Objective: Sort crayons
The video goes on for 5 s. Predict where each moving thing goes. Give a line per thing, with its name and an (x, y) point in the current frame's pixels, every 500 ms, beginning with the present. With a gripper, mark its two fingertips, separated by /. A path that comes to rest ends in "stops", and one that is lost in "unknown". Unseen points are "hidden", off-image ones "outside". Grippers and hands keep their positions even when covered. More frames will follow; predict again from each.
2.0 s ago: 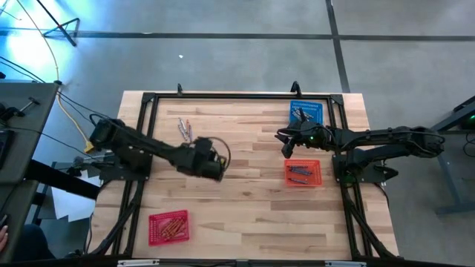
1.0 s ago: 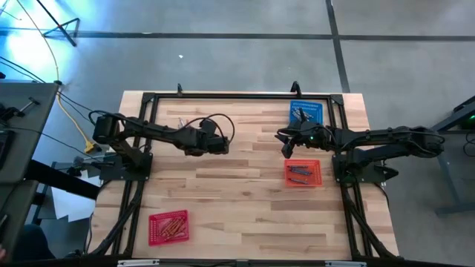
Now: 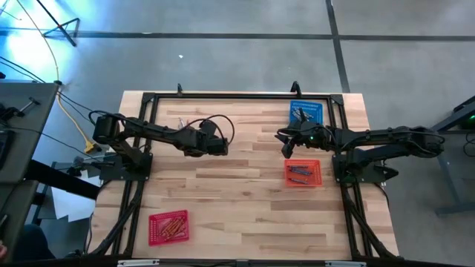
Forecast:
robot's left gripper: (210, 134)/(213, 135) (189, 129)/(193, 130) (183, 135)/(186, 135) (182, 132)/(185, 132) (182, 132)/(185, 131) (182, 132)/(185, 131) (182, 137)/(185, 136) (181, 137)/(185, 136) (181, 138)/(181, 138) (178, 140)/(178, 140) (181, 137)/(181, 137)

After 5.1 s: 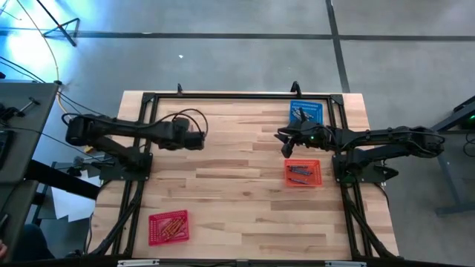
white crayon: hidden hidden (234, 133) (237, 132) (240, 131) (243, 130) (244, 129) (250, 132) (256, 135) stops
robot's left gripper: (185, 136)/(185, 136) (214, 135)/(214, 135) (230, 139)/(230, 140) (237, 139)/(237, 140) (241, 137)/(241, 138) (239, 136)/(239, 136) (243, 133)/(243, 133) (245, 136)/(245, 136) (254, 139)/(254, 139) stops
robot's right gripper: (274, 135)/(277, 130) (272, 136)/(274, 131) (272, 133)/(274, 129) (272, 131)/(275, 126) (271, 130)/(274, 125) (268, 126)/(270, 121) (261, 138)/(262, 133) (260, 144)/(261, 138) (261, 140)/(261, 134) (252, 142)/(252, 135) (249, 138)/(249, 137)

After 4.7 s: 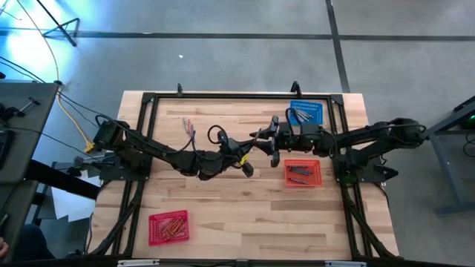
white crayon: (257, 136) (257, 135) (257, 134) (298, 113) hidden hidden hidden (301, 114) stops
robot's left gripper: (255, 141)/(255, 141) (255, 142)/(255, 142) (253, 140)/(257, 146) (252, 138)/(257, 144) (252, 142)/(256, 148) (252, 141)/(256, 148) (241, 136)/(246, 142) (200, 132)/(206, 134) (195, 134)/(201, 135) (192, 135)/(198, 136) (193, 137)/(196, 138)
robot's right gripper: (249, 141)/(250, 135) (249, 138)/(249, 137) (255, 123)/(255, 123) (300, 102)/(300, 102) (301, 109)/(301, 109) (299, 116)/(301, 115) (296, 107)/(300, 104) (292, 123)/(293, 119) (290, 128)/(292, 123) stops

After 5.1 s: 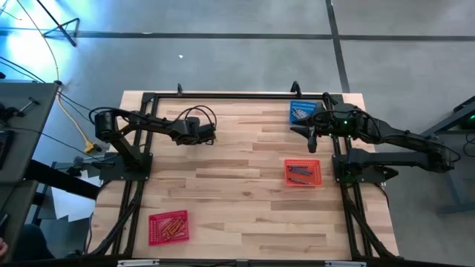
gray-blue crayon: hidden hidden (233, 129) (241, 129) (246, 130) (248, 130) (249, 132) (250, 136) (251, 136) (251, 135) hidden
robot's left gripper: (194, 138)/(195, 138) (196, 139)/(196, 139) (229, 134)/(229, 134) (239, 135)/(239, 135) (245, 135)/(245, 135) (246, 136)/(246, 136) (247, 137)/(247, 137) (248, 142)/(248, 142) (248, 142)/(248, 142) (248, 141)/(249, 143) (242, 138)/(247, 144)
robot's right gripper: (290, 128)/(292, 123) (293, 126)/(294, 121) (286, 123)/(289, 119) (266, 135)/(267, 130) (263, 139)/(263, 134) (263, 138)/(263, 133) (260, 136)/(261, 131) (247, 140)/(248, 135) (245, 139)/(246, 135) (246, 136)/(246, 136) (271, 138)/(271, 138)

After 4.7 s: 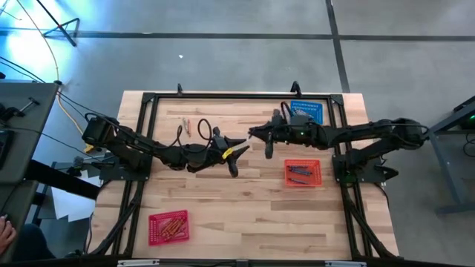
gray-blue crayon: (252, 134) hidden hidden hidden (299, 177) stops
robot's left gripper: (247, 140)/(249, 145) (241, 135)/(245, 141) (240, 132)/(244, 137) (241, 136)/(245, 142) (235, 136)/(239, 141) (214, 136)/(220, 139) (217, 140)/(222, 144) (198, 126)/(204, 129) (190, 127)/(196, 129) stops
robot's right gripper: (249, 131)/(249, 131) (286, 147)/(286, 147) (300, 171)/(300, 171) (301, 176)/(303, 173) (281, 159)/(283, 153) (266, 136)/(269, 130) (260, 120)/(264, 115) (257, 118)/(261, 113) (256, 122)/(259, 117) stops

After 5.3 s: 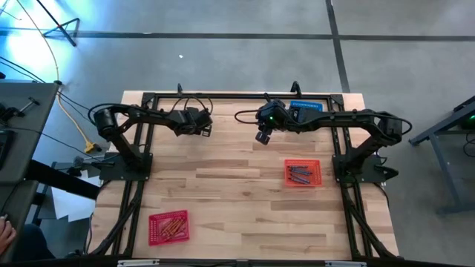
orange crayon: hidden hidden hidden (207, 190) hidden hidden hidden hidden hidden (170, 227) (170, 227)
robot's left gripper: (190, 129)/(195, 130) (191, 131)/(191, 131) (197, 128)/(197, 128) (214, 162)/(214, 162) (186, 217)/(186, 217) (167, 226)/(167, 226) (163, 230)/(164, 231) (161, 229)/(164, 233) (164, 229)/(167, 232) (187, 217)/(189, 220) (198, 168)/(201, 171)

